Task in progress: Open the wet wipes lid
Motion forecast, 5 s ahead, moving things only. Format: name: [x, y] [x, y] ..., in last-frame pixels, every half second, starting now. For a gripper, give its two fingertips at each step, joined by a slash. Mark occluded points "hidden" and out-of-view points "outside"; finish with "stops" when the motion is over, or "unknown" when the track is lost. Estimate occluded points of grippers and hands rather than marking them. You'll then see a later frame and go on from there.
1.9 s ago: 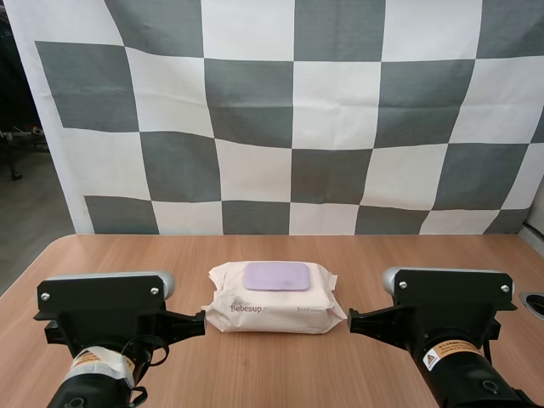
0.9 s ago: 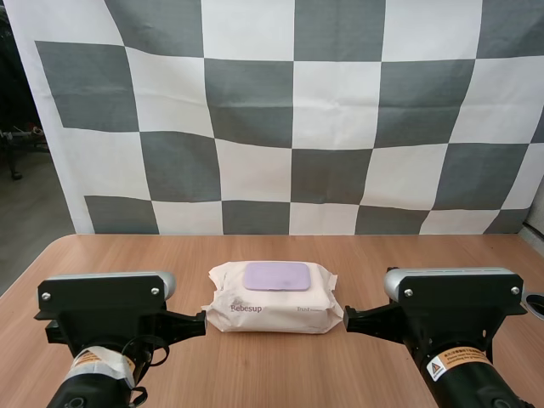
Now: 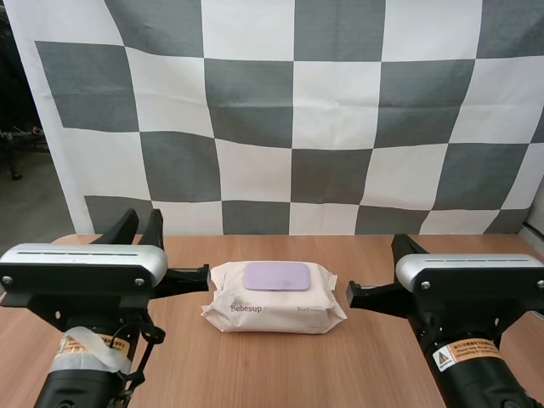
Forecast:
robot's left gripper: [133, 214]/[158, 215] [106, 157]/[138, 159] [73, 18]/[73, 18] outside [100, 105]/[101, 105] [164, 264]/[164, 264] [203, 250]/[203, 250] [205, 259]/[205, 260] [169, 298]/[169, 298] [174, 291]/[187, 299] [193, 287]/[211, 302]
robot's right gripper: [404, 240]/[404, 240] [442, 180]/[442, 180] [492, 39]/[492, 39] outside [438, 76]/[438, 76] [422, 212]/[422, 212] [426, 202]/[426, 202] [416, 206]/[416, 206] [410, 208]/[410, 208] [411, 212]/[411, 212] [411, 212]/[411, 212]

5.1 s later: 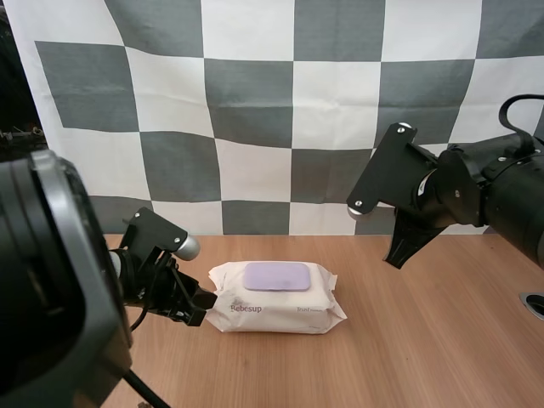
wet wipes pack with purple lid: [274, 297] [274, 297] [274, 297] [274, 297] [274, 297] [276, 299] [281, 302] stops
robot's left gripper: [196, 288]/[214, 303] [196, 304]/[213, 316] [205, 295]/[221, 308] [217, 293]/[233, 307] [216, 297]/[232, 310] [221, 305]/[236, 315] [245, 320]/[245, 321] stops
robot's right gripper: [411, 212]/[411, 212] [411, 212]/[411, 212] [411, 212]/[411, 212] [410, 211]/[410, 211] [410, 211]/[410, 211] [410, 211]/[410, 211] [372, 236]/[372, 236] [316, 301]/[316, 301] [307, 296]/[310, 278] [305, 298]/[307, 280] [286, 300]/[288, 281]

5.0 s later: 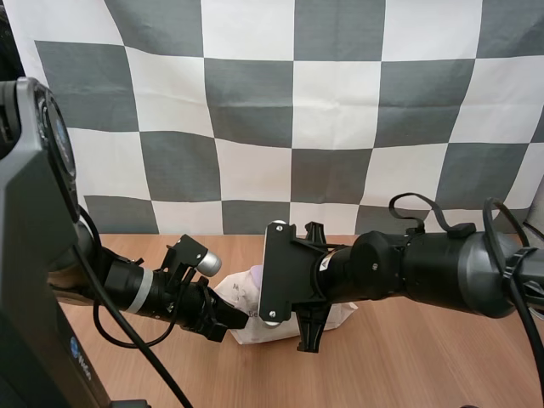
robot's left gripper: [245, 321]/[245, 321] [245, 321]/[245, 321] [245, 321]/[245, 321] [245, 321]/[245, 322] [245, 321]/[245, 321] [242, 324]/[243, 324] [239, 327]/[240, 328] [236, 340]/[236, 341] [236, 337]/[237, 337] [237, 342]/[238, 342] [238, 342]/[238, 342]
robot's right gripper: [286, 300]/[288, 281] [291, 291]/[293, 273] [295, 299]/[296, 281] [293, 292]/[295, 275] [294, 281]/[294, 276] [289, 262]/[290, 257] [289, 252]/[290, 244] [289, 239]/[290, 239] [295, 266]/[295, 266] [302, 294]/[305, 277] [299, 292]/[302, 279]

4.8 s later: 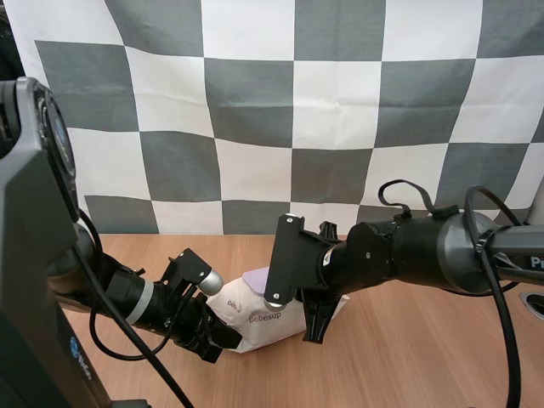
robot's right gripper: [300, 294]/[303, 281] [299, 292]/[301, 279] [291, 291]/[294, 278] [291, 285]/[292, 279] [284, 252]/[284, 251] [279, 246]/[279, 246] [297, 249]/[297, 248] [307, 295]/[307, 295] [296, 278]/[296, 278] [287, 257]/[287, 257] [276, 238]/[276, 238]

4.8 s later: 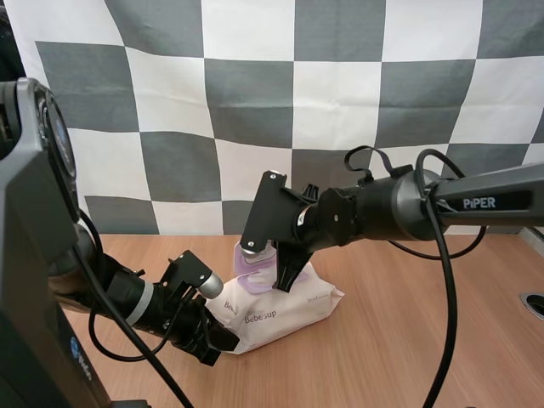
wet wipes pack with purple lid: [273, 304] [273, 304] [273, 303] [272, 301] [266, 291] stops
robot's left gripper: [234, 344]/[235, 344] [234, 344]/[235, 344] [234, 344]/[235, 344] [235, 339]/[235, 339] [214, 278]/[228, 292] [170, 217]/[204, 230] [103, 155]/[157, 160] [78, 201]/[135, 201] [112, 266]/[158, 269] [156, 280]/[198, 290] [175, 295]/[216, 297]
robot's right gripper: [279, 242]/[279, 242] [273, 246]/[273, 246] [272, 250]/[272, 250] [274, 250]/[274, 250] [278, 234]/[288, 214] [328, 189]/[350, 170] [412, 209]/[412, 208] [406, 209]/[406, 209] [356, 261]/[380, 249] [362, 287]/[383, 276] [346, 298]/[354, 295]

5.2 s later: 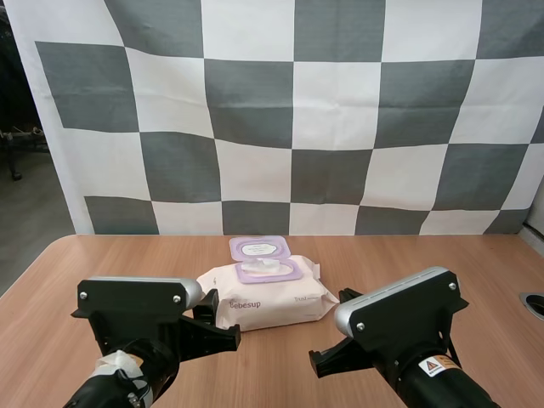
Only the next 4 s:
robot's left gripper: [177, 295]/[218, 297] [177, 291]/[184, 292] [158, 275]/[158, 275] [160, 291]/[160, 291] [160, 290]/[160, 290] [158, 292]/[158, 292] stops
robot's right gripper: [347, 299]/[348, 299] [347, 298]/[348, 298] [347, 298]/[348, 298] [376, 291]/[376, 291] [400, 290]/[400, 290] [418, 290]/[418, 290] stops

